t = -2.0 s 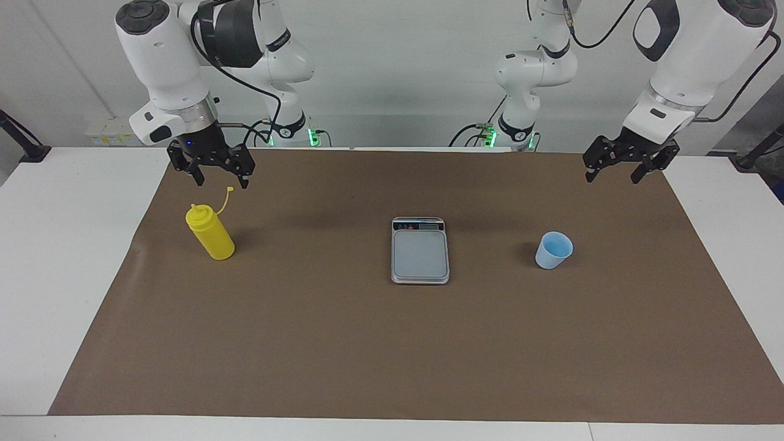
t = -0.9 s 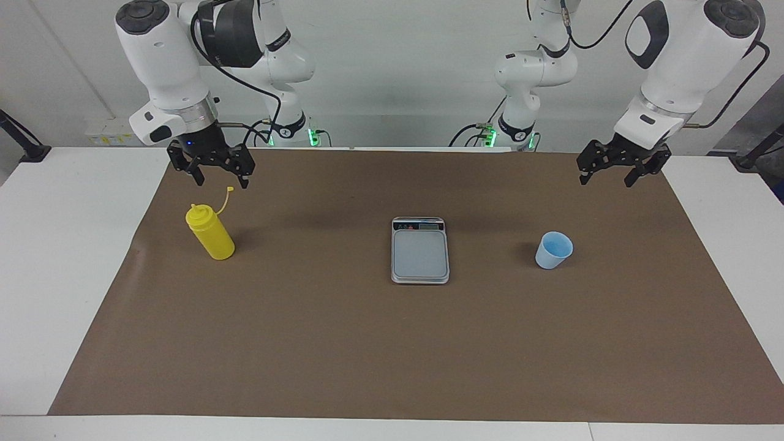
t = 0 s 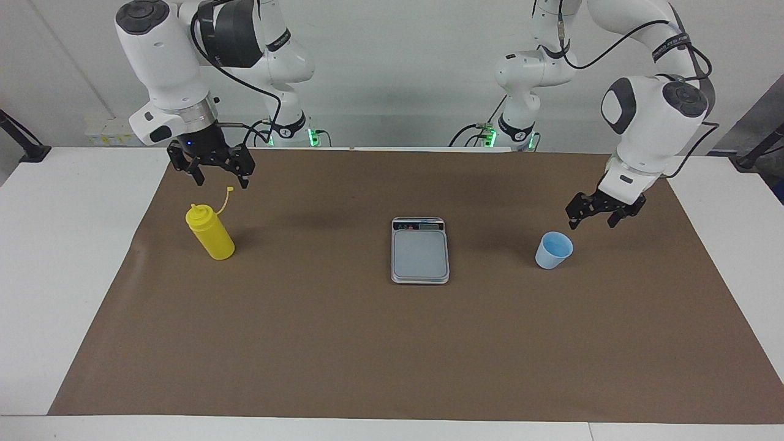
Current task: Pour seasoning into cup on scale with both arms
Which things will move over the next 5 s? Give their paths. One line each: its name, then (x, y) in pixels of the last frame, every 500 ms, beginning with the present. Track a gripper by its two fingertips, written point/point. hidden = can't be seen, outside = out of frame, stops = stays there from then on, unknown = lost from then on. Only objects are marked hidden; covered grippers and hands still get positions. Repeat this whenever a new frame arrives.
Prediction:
blue plastic cup: (554, 250) (554, 250) (554, 250) (554, 250) (555, 251) (560, 239) (498, 231) (437, 228) (425, 233) (422, 240) (420, 246)
robot's left gripper: (575, 227)/(611, 224) (566, 240)/(600, 236) (563, 248)/(593, 242) (556, 254)/(582, 249) (566, 255)/(568, 254) (578, 242)/(579, 242) (510, 233)/(512, 233) (448, 230)/(449, 229) (431, 241)/(432, 241) (430, 247)/(431, 246) (430, 250)/(431, 249)

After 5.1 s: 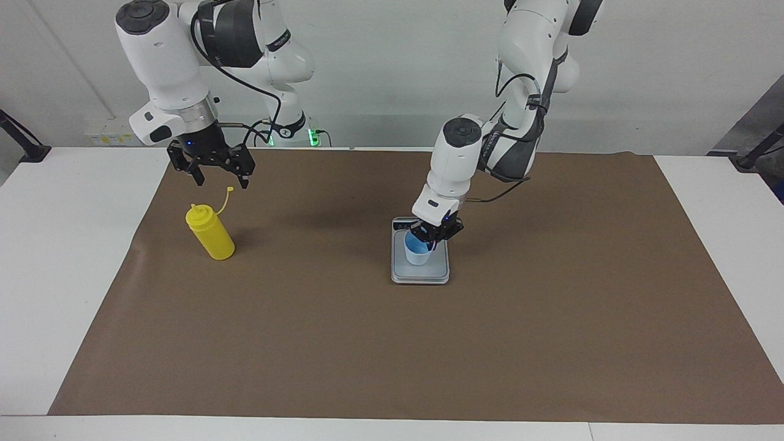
yellow squeeze bottle: (211, 232) (211, 232) (211, 232) (211, 232) (211, 232) (211, 232) (211, 232) (211, 232) (211, 232) (210, 232) (191, 237)
robot's left gripper: (430, 250)/(431, 250) (425, 253)/(442, 251) (463, 241)/(498, 235) (524, 230)/(562, 226) (571, 211)/(612, 211) (581, 182)/(624, 182) (586, 182)/(627, 182) (598, 176)/(641, 177) stops
robot's right gripper: (203, 183)/(244, 185) (203, 183)/(244, 185) (202, 182)/(243, 185) (157, 177)/(194, 186) (161, 193)/(184, 211) (157, 215)/(167, 238) (165, 228)/(174, 254) (190, 227)/(194, 253) (209, 224)/(210, 252) (216, 227)/(215, 245) (200, 234)/(196, 251)

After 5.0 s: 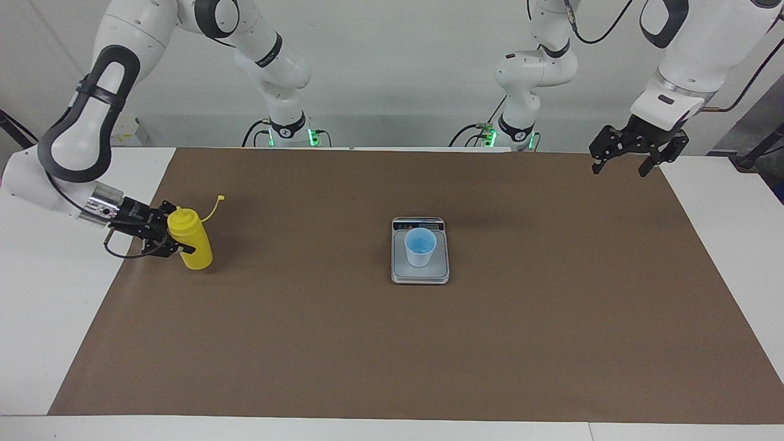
yellow squeeze bottle: (190, 238) (208, 255) (232, 265) (289, 276) (337, 286) (368, 296) (389, 289) (390, 278) (390, 273) (386, 267) (371, 266)
robot's right gripper: (199, 234)/(195, 251) (215, 252)/(208, 270) (233, 259)/(230, 277) (287, 273)/(288, 289) (333, 287)/(337, 300) (368, 296)/(377, 305) (384, 291)/(398, 297) (383, 280)/(400, 284) (384, 277)/(401, 281) (385, 267)/(400, 271) (368, 268)/(372, 277)

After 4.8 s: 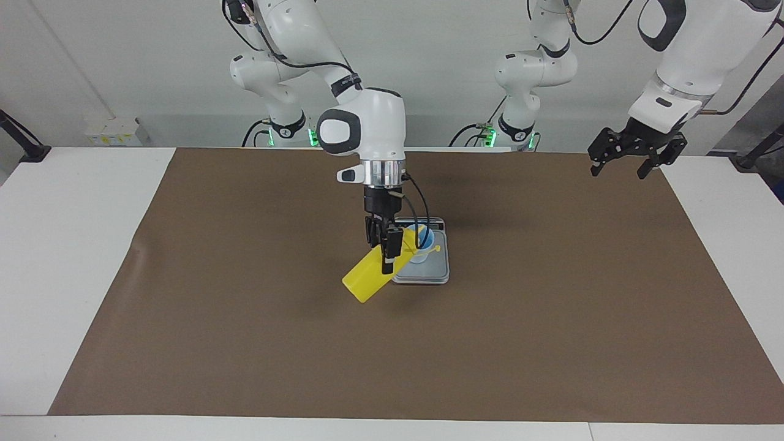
yellow squeeze bottle: (382, 265) (354, 269) (320, 267) (271, 254) (226, 239) (206, 238) (189, 240) stops
robot's right gripper: (378, 266)/(387, 273) (355, 271)/(351, 284) (323, 265)/(320, 281) (271, 253)/(277, 267) (228, 236)/(230, 249) (210, 229)/(208, 244) (192, 231)/(183, 256) (155, 221)/(159, 243) (129, 215)/(145, 229) (129, 200)/(160, 210) (184, 187)/(223, 189)

